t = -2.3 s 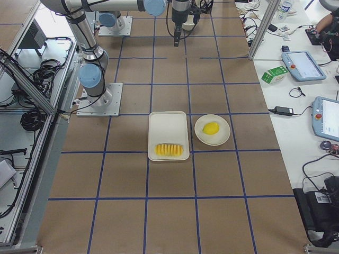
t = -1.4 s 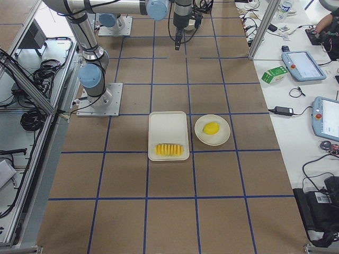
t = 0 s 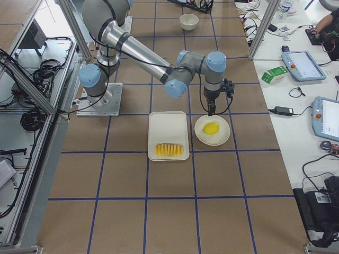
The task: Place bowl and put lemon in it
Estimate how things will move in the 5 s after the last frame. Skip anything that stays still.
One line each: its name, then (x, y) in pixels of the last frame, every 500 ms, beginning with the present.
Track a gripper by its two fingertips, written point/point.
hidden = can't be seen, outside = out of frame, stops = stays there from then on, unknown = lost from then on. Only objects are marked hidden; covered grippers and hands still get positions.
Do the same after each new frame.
cream bowl: (189, 22) (189, 22) (189, 22) (189, 23) (193, 26) (196, 35) hidden hidden hidden hidden (192, 55)
yellow lemon: (211, 129) (211, 129) (211, 129) (211, 129) (211, 129) (210, 126) (209, 106) (206, 88) (204, 76) (202, 67) (201, 58)
right gripper: (210, 116)/(212, 111) (212, 124)/(214, 117) (214, 131)/(214, 123) (212, 134)/(213, 126) (212, 134)/(213, 126) (211, 131)/(212, 123) (209, 111)/(210, 104) (205, 93)/(206, 86) (203, 81)/(204, 74) (201, 71)/(202, 65) (199, 62)/(201, 56)
left gripper: outside outside (192, 19)/(192, 16) (189, 20)/(190, 17) (191, 22)/(192, 20) (194, 31)/(194, 29) (193, 41)/(194, 38) (192, 46)/(192, 44) (191, 49)/(191, 46) (190, 50)/(191, 47) (190, 45)/(190, 42)

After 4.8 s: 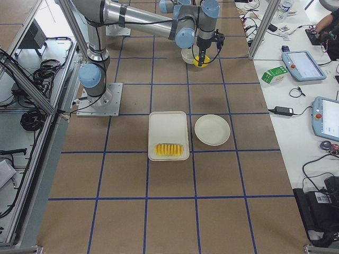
yellow lemon: (201, 61) (200, 54) (198, 48) (196, 48) (194, 51) (193, 54) stops
right gripper: (200, 66)/(201, 59) (198, 58)/(200, 52) (196, 52)/(198, 46) (194, 52)/(196, 47) (193, 54)/(195, 49) (192, 57)/(194, 52) (192, 55)/(193, 50) (191, 53)/(193, 48) (191, 51)/(193, 45) (187, 50)/(189, 45) (184, 50)/(186, 45)
left gripper: (190, 50)/(191, 48) (190, 38)/(190, 35) (190, 30)/(190, 27) (191, 33)/(191, 30) (193, 38)/(193, 34) (193, 39)/(193, 36) outside outside outside outside outside

